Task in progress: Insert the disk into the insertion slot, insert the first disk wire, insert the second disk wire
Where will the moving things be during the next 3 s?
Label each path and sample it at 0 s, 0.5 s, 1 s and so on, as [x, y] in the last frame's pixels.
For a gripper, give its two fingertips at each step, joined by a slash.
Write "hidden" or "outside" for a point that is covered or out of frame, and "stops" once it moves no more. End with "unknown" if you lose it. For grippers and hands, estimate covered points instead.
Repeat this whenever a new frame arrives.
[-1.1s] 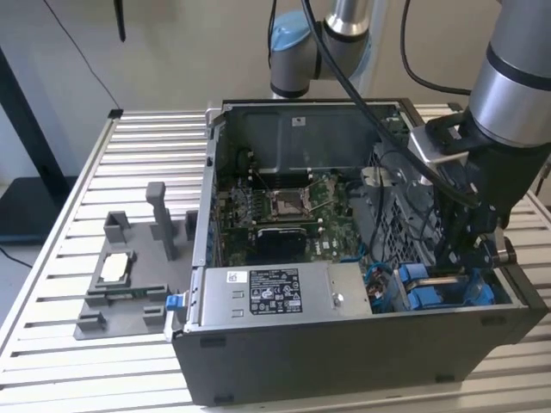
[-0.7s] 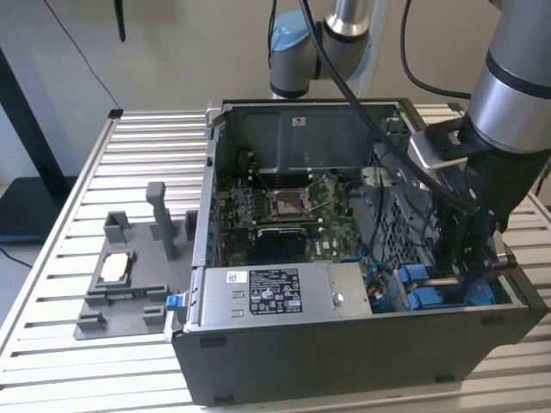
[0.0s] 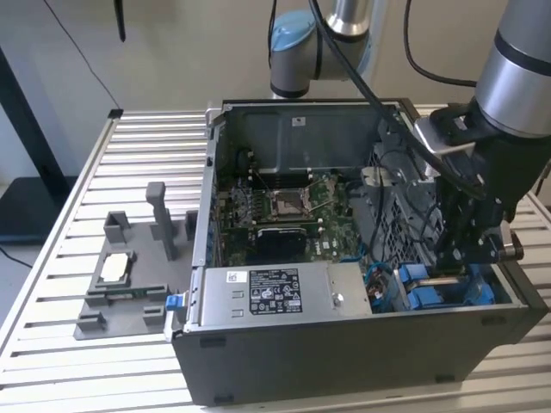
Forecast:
black two-finger robot gripper: [449, 268]/[442, 259] [451, 258]/[444, 249] [454, 251]/[447, 241] [456, 245]/[450, 235] [459, 239]/[452, 229] [462, 233]/[455, 223] [463, 230]/[456, 219]

